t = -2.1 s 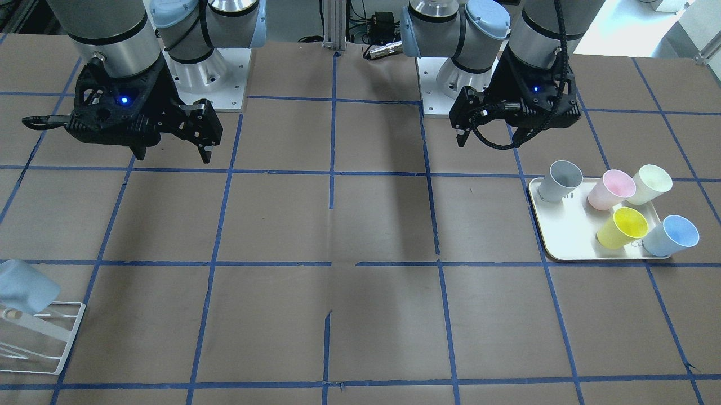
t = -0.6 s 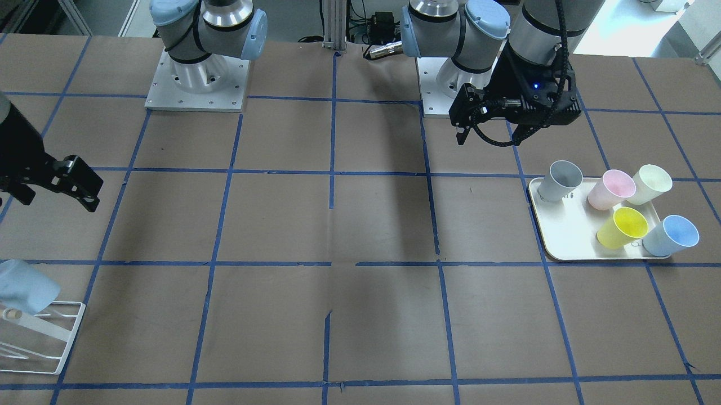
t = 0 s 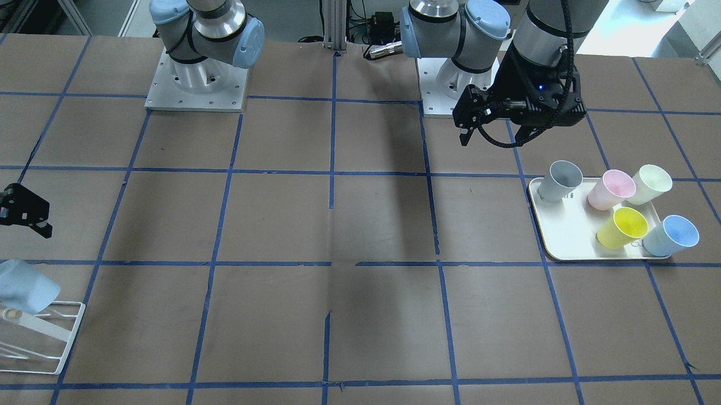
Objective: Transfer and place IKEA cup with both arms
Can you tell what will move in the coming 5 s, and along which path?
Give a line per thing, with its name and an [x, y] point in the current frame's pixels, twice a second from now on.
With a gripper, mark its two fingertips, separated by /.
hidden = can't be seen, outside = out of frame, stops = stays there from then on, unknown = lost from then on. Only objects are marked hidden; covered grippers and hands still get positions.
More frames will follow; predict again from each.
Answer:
light blue cup: [25, 287] [25, 287] [25, 287] [25, 287] [20, 287] [15, 287] [9, 268] [18, 232] [60, 201] [112, 152] [153, 111]
robot's left gripper: [515, 144]/[465, 143] [515, 144]/[465, 143] [515, 144]/[465, 143] [514, 144]/[465, 143] [515, 143]/[465, 143] [515, 139]/[465, 139] [506, 144]/[457, 143] [494, 148]/[446, 142] [422, 149]/[383, 124] [376, 147]/[357, 115] [354, 147]/[350, 110]
robot's right gripper: [49, 233]/outside [26, 249]/outside [30, 262]/outside [39, 270]/outside [40, 273]/outside [35, 275]/outside [14, 251]/outside [26, 210]/outside [76, 188]/[47, 204] [125, 143]/[114, 153] [149, 102]/[154, 105]

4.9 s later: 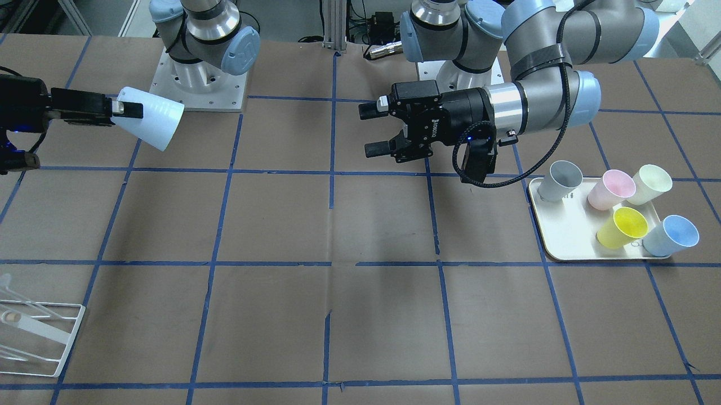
light blue cup: [150, 117] [162, 98] [196, 102] [232, 110] [260, 113] [284, 115] [292, 116] [289, 117] [298, 127] [344, 167] [389, 206]
robot's left gripper: [363, 149]/[357, 114] [334, 141]/[332, 101] [319, 129]/[320, 85] [304, 118]/[307, 71] [298, 120]/[300, 72] [294, 119]/[299, 74] [289, 110]/[290, 92] [289, 102]/[289, 99] [295, 100]/[295, 98] [331, 131]/[331, 129] [386, 191]/[385, 189]
robot's right gripper: [146, 110]/[147, 116] [154, 96]/[165, 93] [186, 106]/[198, 88] [226, 119]/[235, 97] [261, 124]/[265, 100] [280, 125]/[281, 101] [292, 128]/[291, 104] [285, 137]/[284, 106] [269, 145]/[271, 117] [265, 143]/[264, 121] [263, 130]/[251, 120]

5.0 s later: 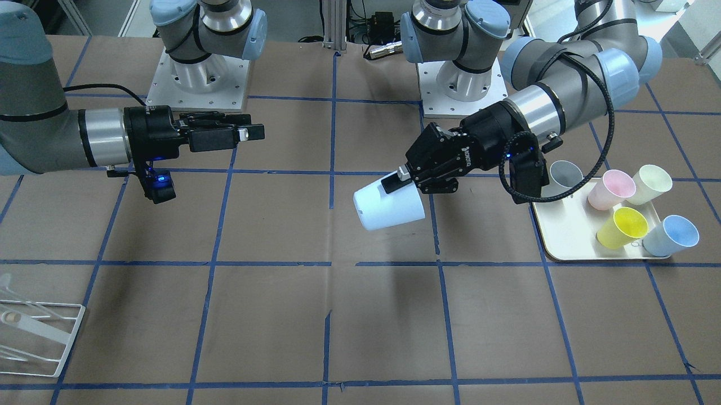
light blue cup: [389, 206] [443, 229] [494, 236] [538, 211] [558, 209] [568, 219] [576, 227] stops
robot's left gripper: [384, 190]/[384, 188] [454, 238]/[454, 237] [476, 229]/[474, 228] [520, 198]/[518, 198] [547, 203]/[545, 202] [560, 220]/[558, 219] [567, 226]/[565, 226] [567, 227]/[565, 227] [567, 227]/[565, 227] [576, 228]/[557, 225] [602, 216]/[559, 211]
robot's right gripper: [264, 130]/[251, 119] [234, 140]/[205, 136] [194, 168]/[150, 168] [203, 175]/[150, 179] [211, 147]/[154, 153] [207, 147]/[147, 151] [208, 146]/[148, 150] [211, 140]/[151, 143] [211, 140]/[151, 144] [212, 145]/[152, 148] [212, 147]/[153, 151]

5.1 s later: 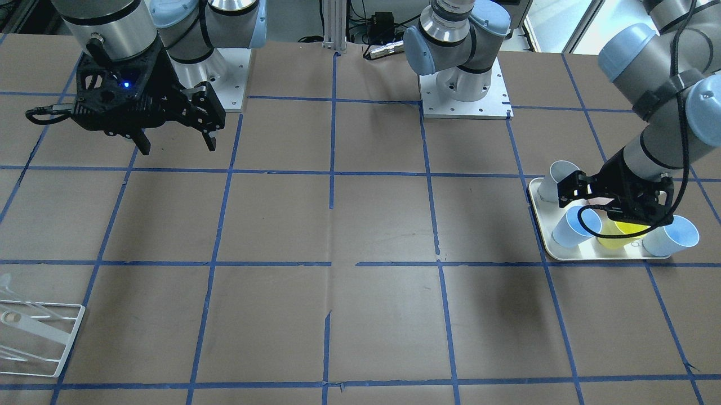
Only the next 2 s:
robot's left gripper: [605, 210]/[561, 205] [585, 175]/[533, 170] [513, 125]/[458, 117] [499, 121]/[448, 110] [523, 117]/[473, 109]
robot's right gripper: [211, 148]/[152, 151] [197, 149]/[137, 151] stops

